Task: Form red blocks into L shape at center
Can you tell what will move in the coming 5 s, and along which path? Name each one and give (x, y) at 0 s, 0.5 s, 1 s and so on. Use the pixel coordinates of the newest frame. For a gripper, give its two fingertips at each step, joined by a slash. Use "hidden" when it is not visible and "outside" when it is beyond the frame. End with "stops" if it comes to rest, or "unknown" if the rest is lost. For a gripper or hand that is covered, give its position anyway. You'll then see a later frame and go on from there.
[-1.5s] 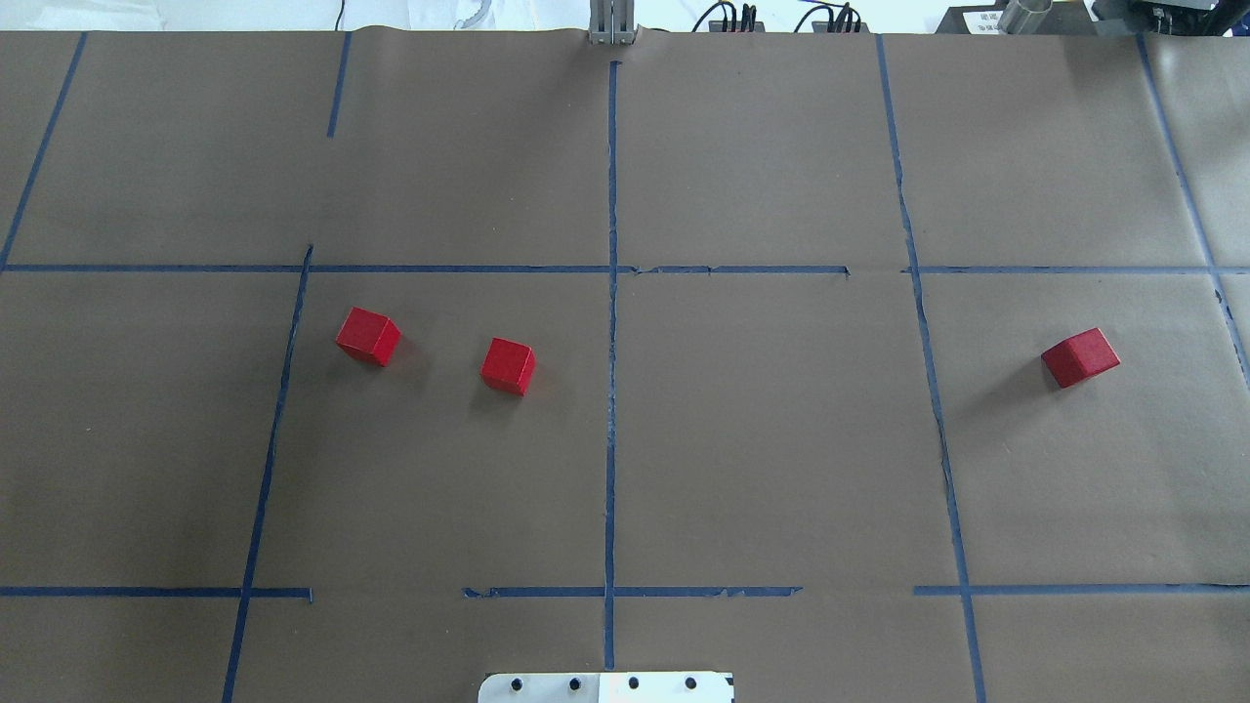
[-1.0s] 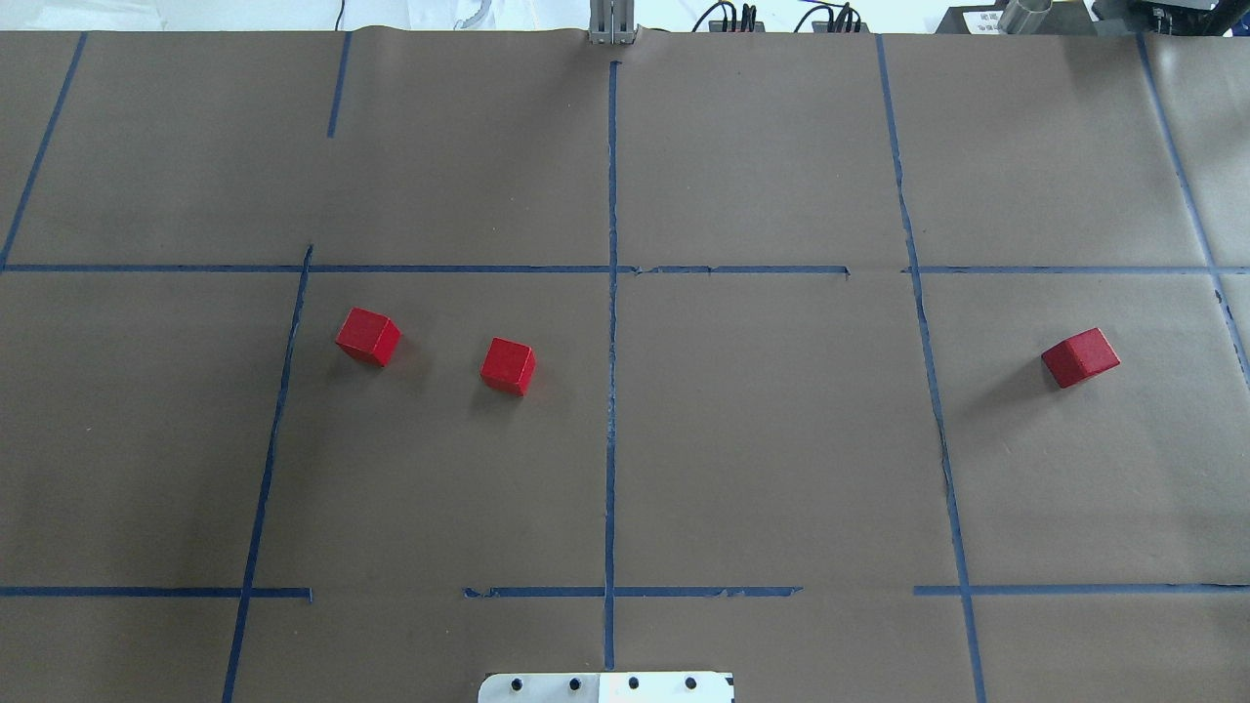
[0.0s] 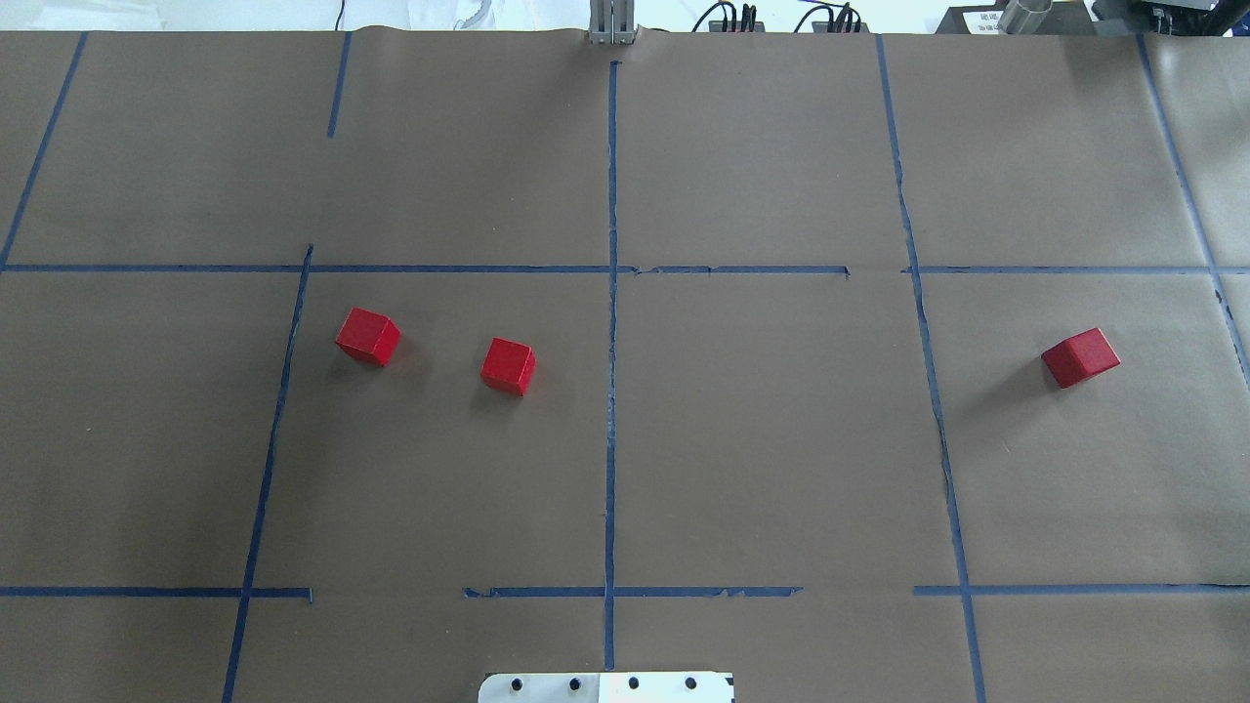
red cube: (1080, 357) (1080, 357) (1080, 357) (1080, 357) (1080, 357) (1080, 357) (1078, 357) (1045, 353) (957, 340) (830, 355) (715, 377)
robot's right gripper: outside (1236, 383)/outside (1160, 391)/(1218, 365) (1119, 382)/(1175, 356) (1082, 381)/(1140, 357) (1059, 374)/(1117, 350) (1054, 375)/(1106, 353) (1044, 360)/(1077, 345) (960, 334)/(996, 325) (803, 361)/(844, 358) (668, 379)/(712, 381)

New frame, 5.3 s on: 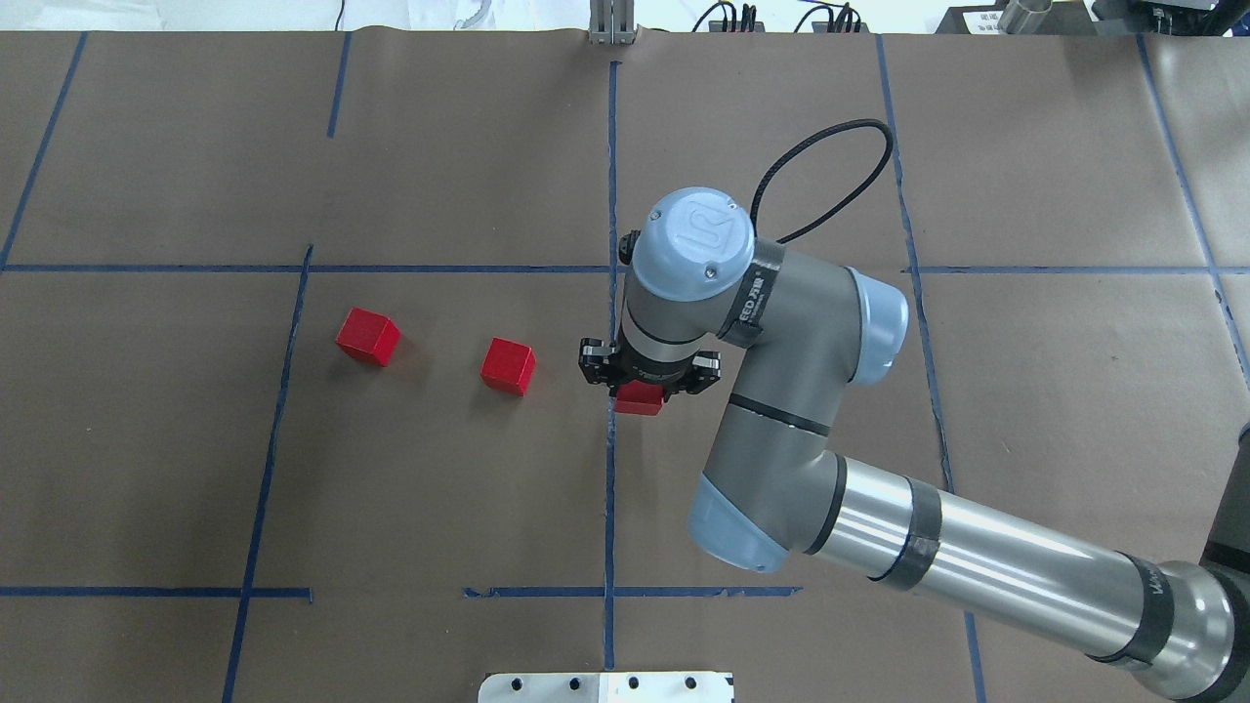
red cube: (639, 391) (613, 426) (609, 435) stops
robot's left gripper: outside outside outside outside outside outside outside outside outside (115, 279)/(172, 297) (298, 307)/(359, 323)
robot's right gripper: (611, 395)/(655, 400) (594, 425)/(637, 428) (590, 437)/(633, 440) (590, 441)/(633, 444) (590, 442)/(633, 445) (588, 443)/(634, 445) (572, 439)/(646, 442) (602, 410)/(680, 416) (689, 375)/(770, 385) (767, 371)/(848, 379) (820, 370)/(899, 372)

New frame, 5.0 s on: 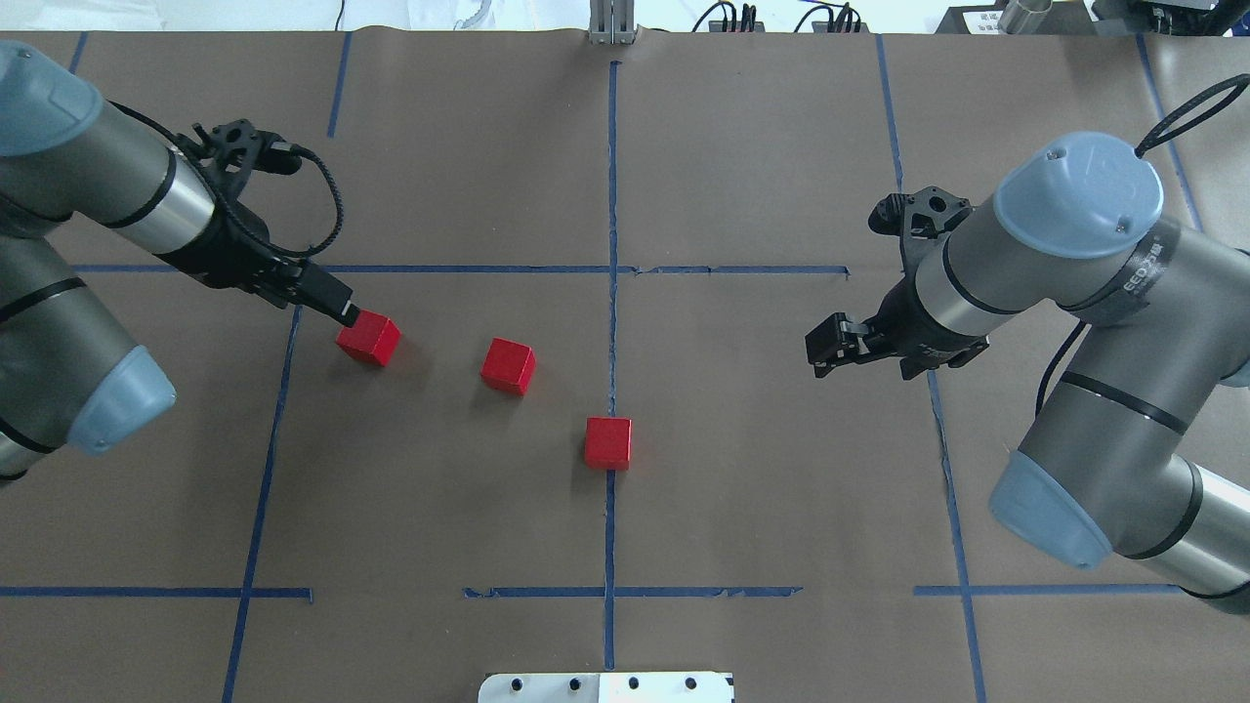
red cube: (508, 365) (508, 366) (508, 366) (508, 367) (535, 369) (562, 370) (590, 381) (601, 394) stops
robot's left gripper: (298, 307)/(359, 323) (414, 354)/(482, 370) (469, 356)/(538, 372) (475, 359)/(543, 376) (489, 362)/(541, 375) (537, 350)/(577, 359) (574, 380)/(617, 386) (587, 399)/(629, 404) stops
robot's right gripper: (820, 370)/(899, 372) (841, 377)/(920, 377) (848, 381)/(927, 381) (851, 384)/(929, 384) (851, 384)/(930, 384) (853, 383)/(932, 383) (860, 385)/(939, 385) stops

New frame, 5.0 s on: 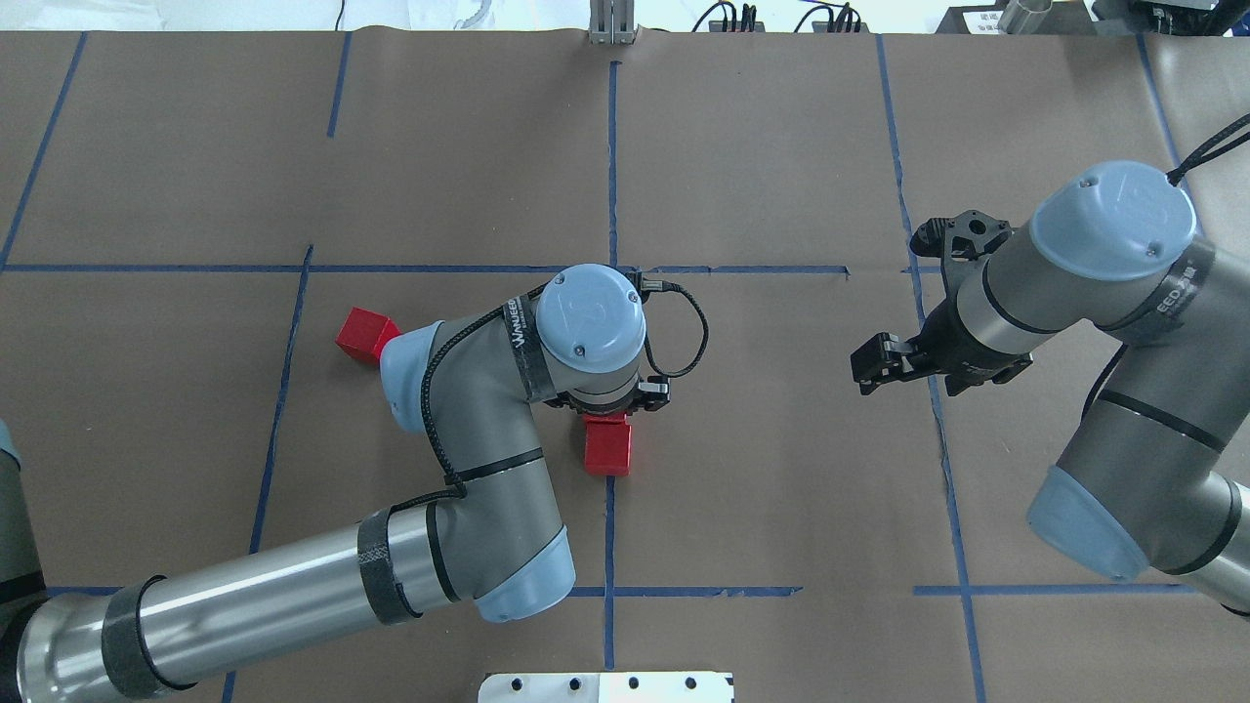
robot's left gripper: (589, 407)/(631, 409) (589, 411)/(631, 413) (590, 412)/(632, 414) (590, 413)/(633, 415) (579, 409)/(652, 413) (568, 383)/(643, 386) (464, 325)/(538, 339) (358, 294)/(425, 317) (329, 305)/(394, 324) (322, 314)/(387, 332) (327, 319)/(392, 336)

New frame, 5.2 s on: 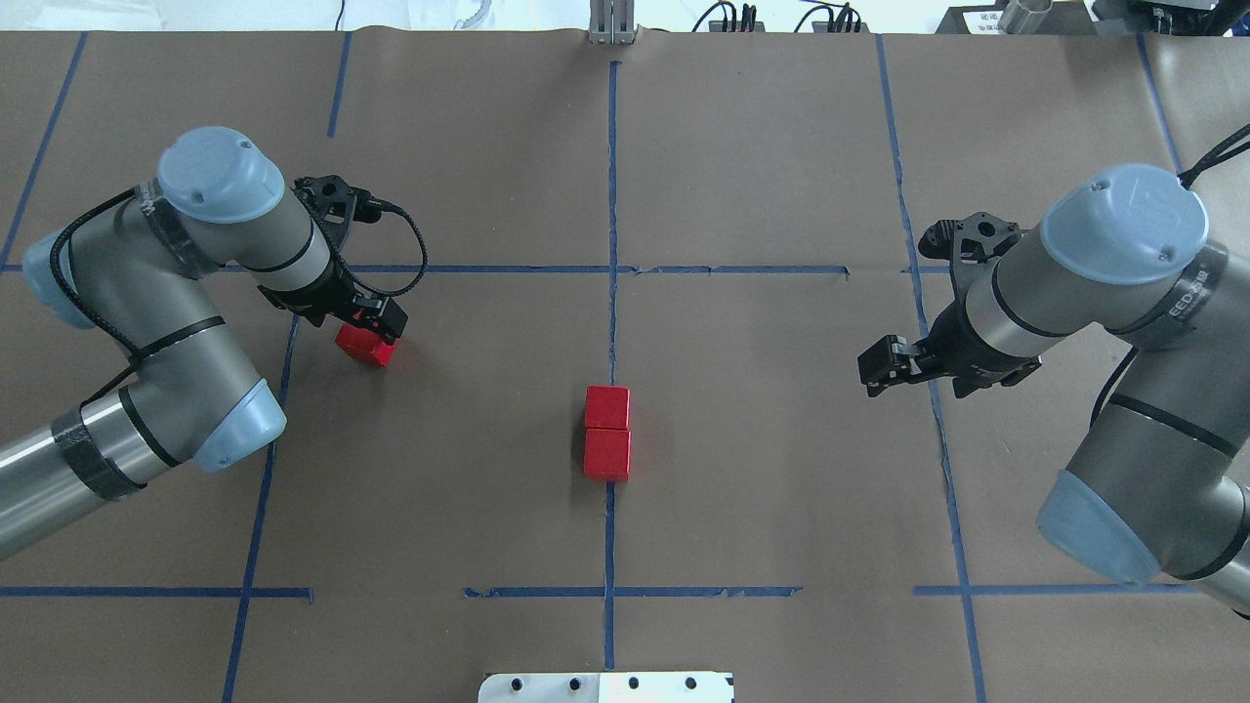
red cube: (367, 336) (365, 338) (408, 303) (455, 332) (493, 356) (512, 371) (531, 386) (546, 397) (556, 406) stops
robot's left gripper: (330, 324)/(395, 341) (350, 338)/(404, 354) (393, 303)/(433, 310) (431, 322)/(474, 310) (486, 384)/(515, 349) (525, 405)/(535, 362) (537, 409)/(539, 366) (548, 421)/(548, 378) (562, 427)/(562, 385) (566, 435)/(566, 392) (571, 435)/(571, 392)

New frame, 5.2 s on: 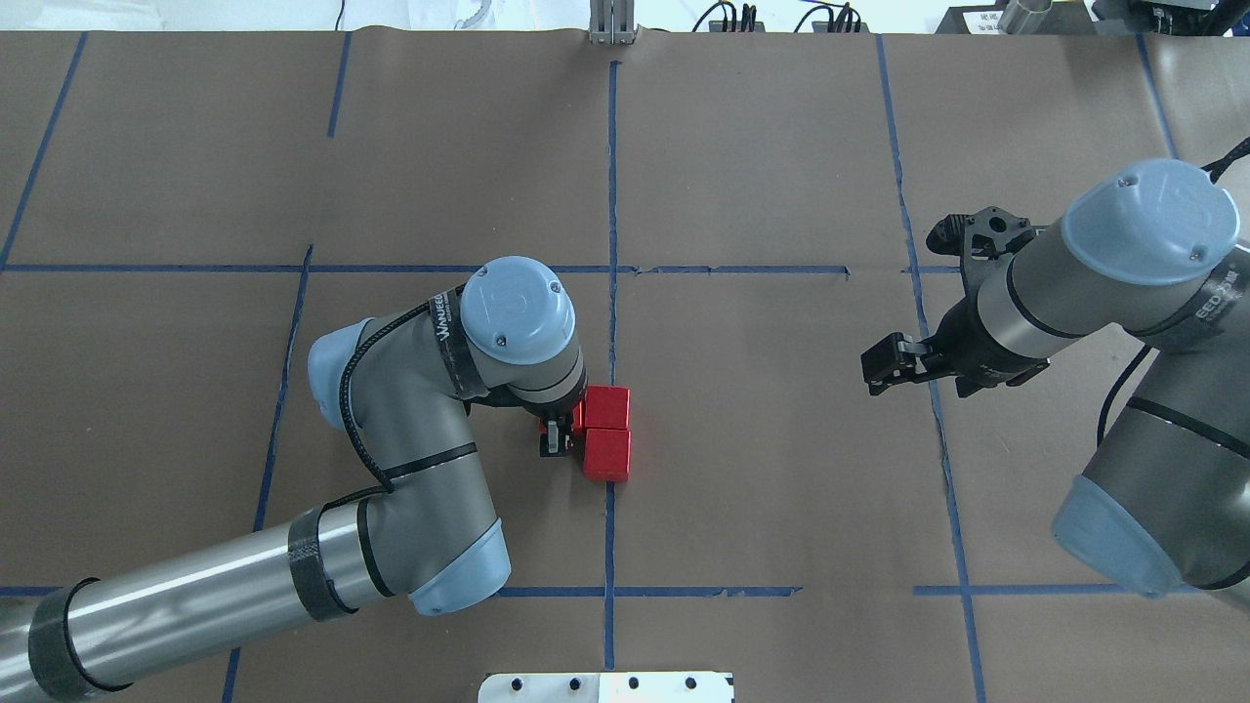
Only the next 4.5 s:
robot's left gripper: (573, 435)/(574, 392) (576, 441)/(577, 397) (575, 453)/(576, 382) (578, 437)/(584, 361) (512, 402)/(539, 323) (366, 375)/(428, 307) (164, 328)/(250, 289) outside/(29, 279) outside outside
robot's right gripper: (876, 389)/(957, 390) (877, 389)/(958, 391) (878, 390)/(958, 392) (880, 386)/(960, 388) (928, 356)/(1009, 360) (1060, 338)/(1140, 338) (1215, 331)/outside outside outside outside

